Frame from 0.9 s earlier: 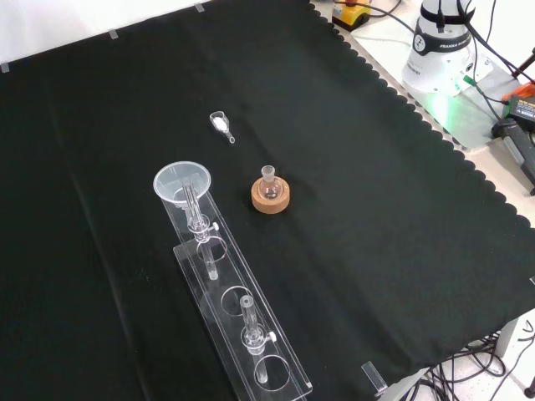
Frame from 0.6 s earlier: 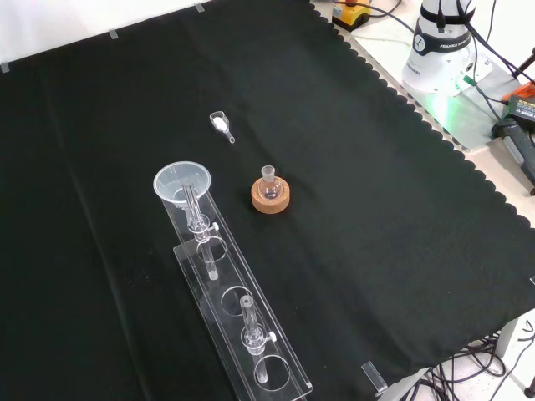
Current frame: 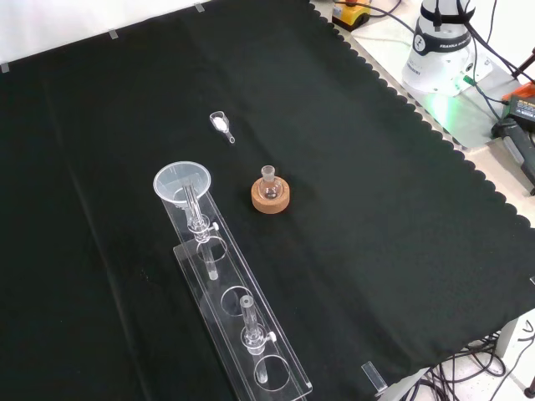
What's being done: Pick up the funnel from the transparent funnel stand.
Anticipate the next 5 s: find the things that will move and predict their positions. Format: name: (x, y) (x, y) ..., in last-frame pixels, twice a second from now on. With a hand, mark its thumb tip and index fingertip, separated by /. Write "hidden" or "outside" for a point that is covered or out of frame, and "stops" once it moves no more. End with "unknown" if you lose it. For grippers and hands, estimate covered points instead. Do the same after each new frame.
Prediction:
translucent plastic funnel: (183, 186) (183, 186) (183, 186) (183, 186) (183, 186) (183, 186) (184, 186) (185, 185) (189, 184) (198, 180) (201, 180)
clear acrylic funnel stand: (235, 299) (235, 299) (235, 299) (235, 299) (235, 299) (235, 299) (236, 299) (238, 297) (240, 297) (246, 296) (247, 296)
glass separatory funnel with stopcock: (200, 229) (200, 229) (200, 229) (200, 229) (200, 229) (200, 229) (202, 228) (204, 226) (207, 226) (218, 224) (221, 224)
five-fingered robot hand: outside outside (272, 44)/(178, 20) (246, 107)/(146, 90) (235, 158)/(132, 150) (239, 186)/(141, 187) (235, 197)/(143, 201) (237, 197)/(145, 204) (242, 198)/(146, 202) (243, 189)/(153, 191) (232, 187)/(143, 188)

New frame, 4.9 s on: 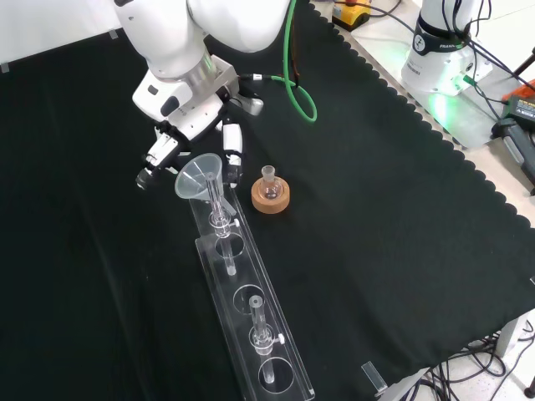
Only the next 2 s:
translucent plastic funnel: (201, 180) (201, 180) (216, 176) (227, 122) (238, 68)
glass separatory funnel with stopcock: (221, 224) (221, 224) (229, 223) (231, 223) (234, 223)
five-fingered robot hand: (232, 185)/(141, 185) (232, 193)/(150, 196) (246, 193)/(178, 182) (256, 142)/(185, 119) (266, 91)/(192, 56)

